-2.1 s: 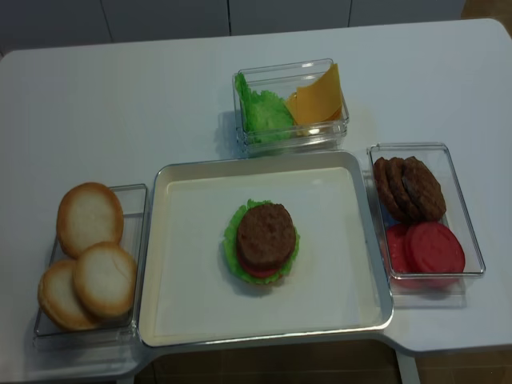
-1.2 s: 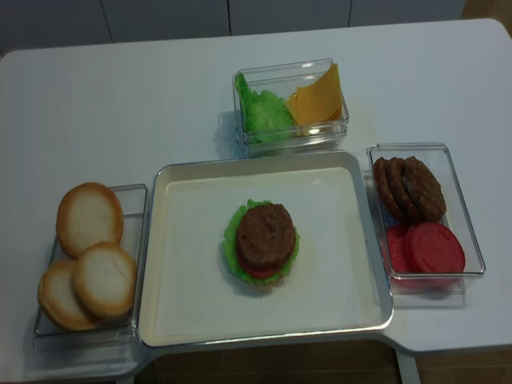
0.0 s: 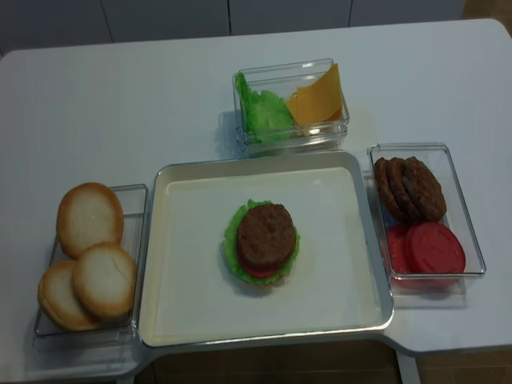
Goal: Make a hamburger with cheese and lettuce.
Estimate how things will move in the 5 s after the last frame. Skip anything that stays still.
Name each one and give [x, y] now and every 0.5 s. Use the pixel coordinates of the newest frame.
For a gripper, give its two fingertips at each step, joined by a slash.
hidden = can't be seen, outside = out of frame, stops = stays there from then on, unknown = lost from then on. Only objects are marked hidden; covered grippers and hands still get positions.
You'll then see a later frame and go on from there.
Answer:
black robot gripper: outside outside [450, 76]/[453, 55] [378, 39]/[380, 22] [340, 57]/[344, 43] [332, 70]/[337, 58] [333, 72]/[336, 63] [334, 73]/[336, 67] [334, 72]/[336, 69] [333, 71]/[336, 69] [333, 67]/[335, 64]

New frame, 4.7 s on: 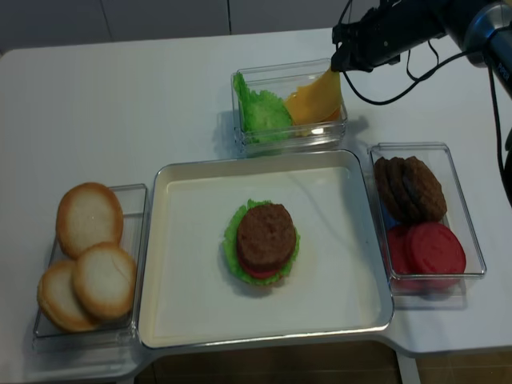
yellow cheese slice: [319, 98] [324, 92] [338, 62] [355, 35] [374, 54] [336, 127] [297, 187] [281, 219] [265, 238] [259, 242] [260, 242]
black robot gripper: [333, 70]/[335, 68] [333, 63]/[335, 60] [339, 26]/[342, 23] outside [373, 6]/[378, 4] [326, 81]/[331, 79] [281, 146]/[285, 145] [263, 185]/[267, 183] [248, 205]/[252, 203] [242, 207]/[246, 206] [245, 203]/[249, 202]

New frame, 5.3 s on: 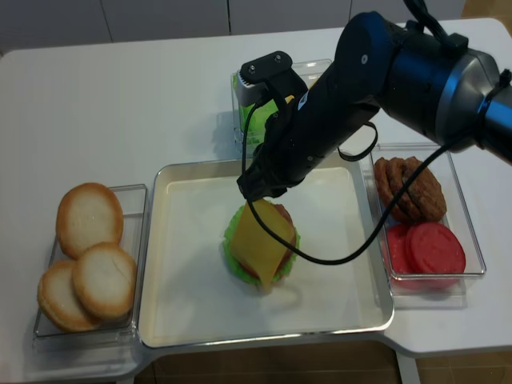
yellow cheese slice: [262, 242] [262, 235] [262, 230] stops
black robot gripper: [247, 201]/[251, 199] [249, 194]/[253, 193] [252, 190]/[256, 189] [253, 193]/[257, 191] [255, 198]/[259, 195] [254, 201]/[264, 201] [253, 203]/[273, 207] [336, 164]/[354, 160] [438, 125]/[477, 118] outside outside

